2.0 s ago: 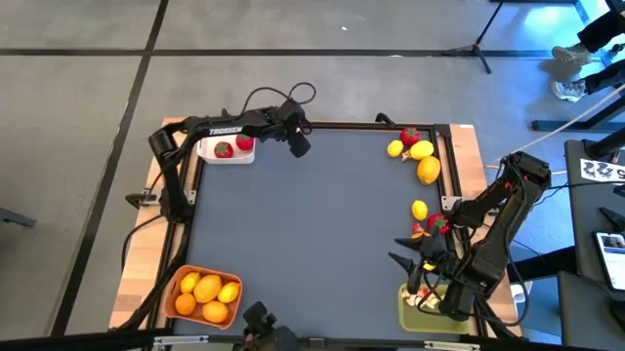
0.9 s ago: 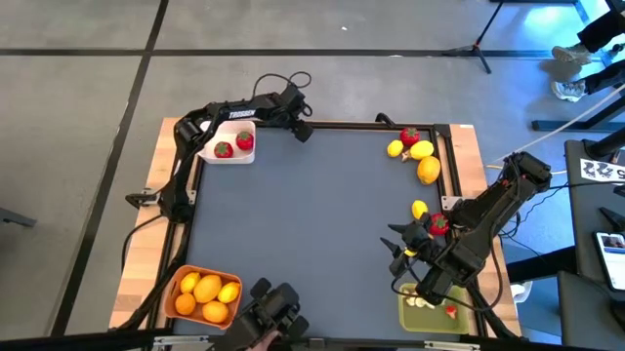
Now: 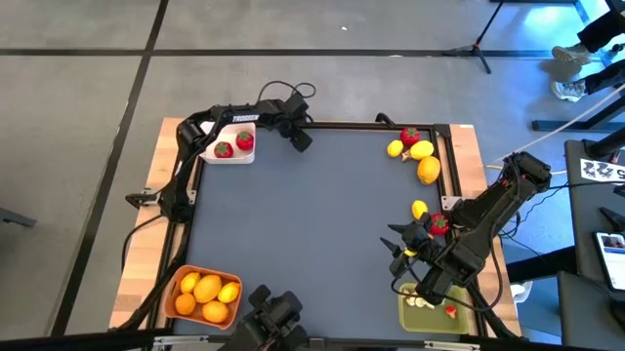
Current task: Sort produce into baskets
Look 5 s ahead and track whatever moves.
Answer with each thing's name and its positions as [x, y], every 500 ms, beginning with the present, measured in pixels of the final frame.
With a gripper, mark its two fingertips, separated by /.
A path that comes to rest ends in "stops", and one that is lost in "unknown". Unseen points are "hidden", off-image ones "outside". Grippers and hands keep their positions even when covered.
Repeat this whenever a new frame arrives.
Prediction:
red-capped toy mushroom: hidden hidden [315, 153] [336, 203] [343, 227] [343, 235] [342, 236] [342, 237] [340, 236] [328, 252] [316, 293]
robot's left gripper: [294, 135]/[299, 140] [295, 139]/[296, 141] [316, 156]/[316, 159] [336, 203]/[335, 206] [347, 231]/[345, 234] [345, 235]/[343, 239] [344, 236]/[342, 239] [344, 235]/[343, 239] [345, 233]/[342, 241] [340, 231]/[336, 242] [316, 231]/[312, 240]
robot's right gripper: [381, 239]/[388, 227] [381, 239]/[388, 227] [380, 240]/[388, 229] [375, 241]/[383, 229] [357, 247]/[364, 234] [345, 242]/[349, 231] [343, 241]/[346, 235] [344, 239]/[345, 237] [344, 238]/[344, 238] [344, 238]/[344, 238] [343, 245]/[344, 241]

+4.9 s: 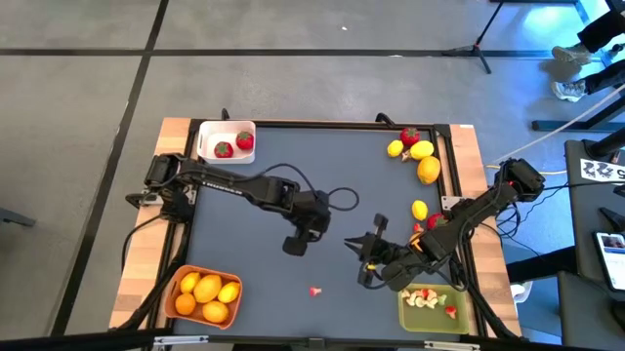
red-capped toy mushroom: [314, 291] [324, 300] [324, 300] [325, 301] [325, 301] [325, 303] [326, 304] [341, 304] [366, 308] [393, 307] [409, 306]
robot's left gripper: [321, 230]/[317, 239] [313, 239]/[309, 249] [307, 254]/[304, 263] [300, 268]/[296, 278] stops
robot's right gripper: [344, 242]/[344, 240] [343, 260]/[345, 249] [335, 287]/[335, 277] [322, 305]/[322, 296] [324, 307]/[325, 298] [328, 307]/[328, 304] [328, 307]/[328, 306] [339, 308]/[339, 307] [365, 310]/[365, 309] [389, 312]/[389, 312] [416, 304]/[416, 303]

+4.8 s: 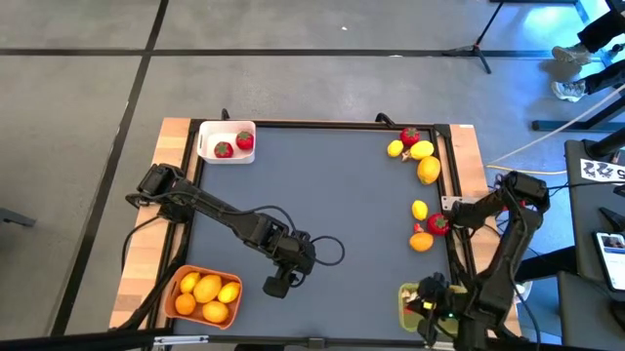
robot's left gripper: [302, 270]/[298, 280] [304, 270]/[300, 280] [304, 270]/[300, 280] [294, 253]/[291, 264] [274, 219]/[272, 230] [284, 201]/[283, 212] [293, 184]/[293, 194] stops
robot's right gripper: [408, 307]/[408, 307] [414, 302]/[414, 301] [412, 303]/[419, 295] [404, 297]/[410, 285] [391, 266]/[400, 256] [405, 225]/[417, 217] [415, 224]/[423, 213] [419, 251]/[420, 237] [422, 255]/[420, 241] [418, 251]/[420, 237] [421, 246]/[423, 233]

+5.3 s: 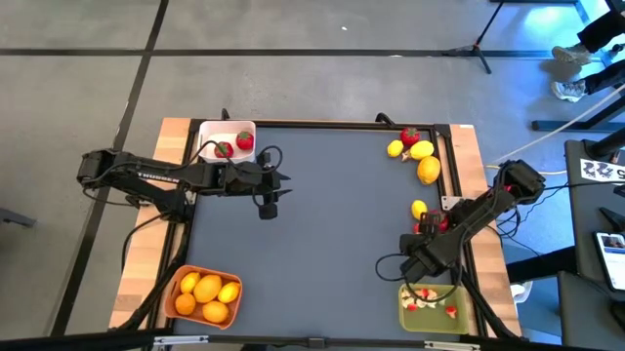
orange citrus fruit: hidden hidden hidden hidden [353, 232] [321, 230] [312, 229] [303, 227] [300, 227] [300, 225] [296, 235]
robot's left gripper: [291, 180]/[292, 190] [291, 180]/[292, 190] [291, 180]/[292, 190] [292, 180]/[293, 190] [292, 201]/[292, 211] [283, 236]/[282, 247] [286, 238]/[285, 249] [297, 226]/[296, 244] [306, 221]/[307, 239] [307, 220]/[307, 234] [299, 231]/[299, 245]
robot's right gripper: [424, 247]/[425, 233] [423, 246]/[425, 233] [423, 241]/[425, 236] [409, 241]/[411, 235] [348, 237]/[350, 230] [322, 237]/[324, 230] [308, 241]/[310, 234] [305, 230]/[307, 223] [302, 228]/[304, 222] [301, 232]/[303, 225] [307, 228]/[308, 219]

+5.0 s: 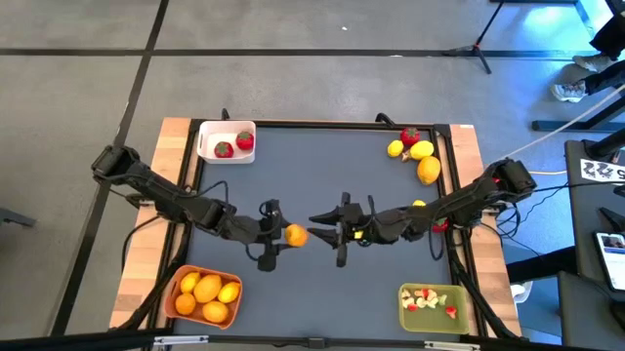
orange citrus fruit: [296, 235] [260, 254] [220, 266] [197, 273] [192, 277] stops
robot's left gripper: [299, 231]/[299, 245] [272, 242]/[269, 256] [211, 278]/[211, 291] [184, 269]/[188, 282] [178, 271]/[182, 288] [194, 263]/[196, 280] [246, 217]/[249, 234] [260, 217]/[262, 235] [261, 215]/[264, 233] stops
robot's right gripper: [307, 228]/[308, 219] [309, 236]/[312, 220] [310, 236]/[313, 221] [313, 241]/[315, 226] [314, 242]/[317, 227] [314, 237]/[317, 222] [325, 218]/[331, 204] [382, 195]/[393, 187] [413, 199]/[426, 192] [413, 214]/[426, 208] [414, 212]/[421, 208]

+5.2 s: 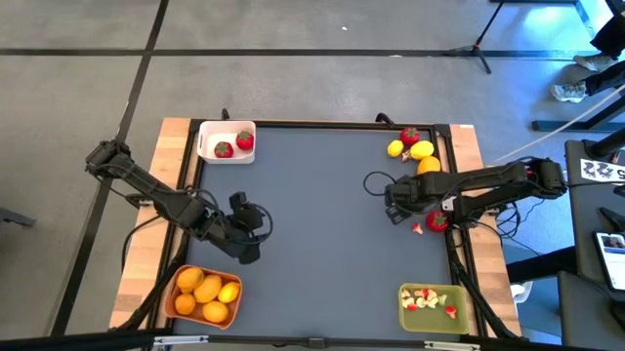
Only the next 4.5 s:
small yellow lemon: hidden [342, 202] [329, 208] [314, 214] [299, 220] [297, 221] [286, 226] [255, 252] [221, 284] [202, 304]
robot's left gripper: [266, 217]/[270, 234] [272, 217]/[275, 235] [290, 218]/[294, 235] [297, 214]/[300, 231] [300, 212]/[302, 229] [301, 217]/[302, 230] [293, 221]/[293, 235] [262, 244]/[259, 257] [220, 284]/[217, 297] [198, 308]/[195, 322]
robot's right gripper: [404, 210]/[411, 206] [349, 204]/[354, 199] [332, 214]/[333, 206] [315, 224]/[316, 216] [301, 231]/[301, 222] [299, 231]/[299, 221] [302, 240]/[302, 224] [304, 236]/[306, 220] [306, 228]/[310, 213] [307, 226]/[311, 211]

